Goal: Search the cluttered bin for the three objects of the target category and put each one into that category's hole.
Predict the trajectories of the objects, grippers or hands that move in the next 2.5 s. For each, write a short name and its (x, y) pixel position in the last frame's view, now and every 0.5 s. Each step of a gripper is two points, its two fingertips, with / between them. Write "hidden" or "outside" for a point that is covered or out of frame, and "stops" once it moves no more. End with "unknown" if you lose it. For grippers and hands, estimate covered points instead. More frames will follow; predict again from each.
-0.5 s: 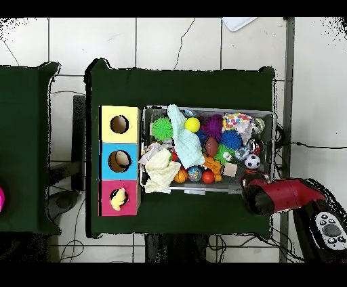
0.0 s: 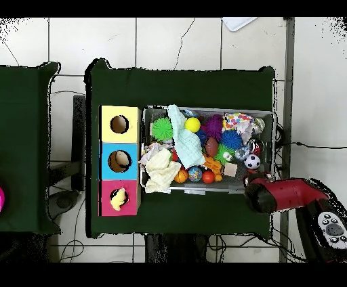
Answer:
red and black toy: (254, 178) (255, 179) (252, 180) (240, 184) (220, 186) (207, 186)
gripper: (257, 173)/(259, 172) (257, 173)/(258, 173) (255, 178)/(256, 178) (242, 180)/(243, 181) (224, 185)/(225, 185) (200, 186)/(201, 186)

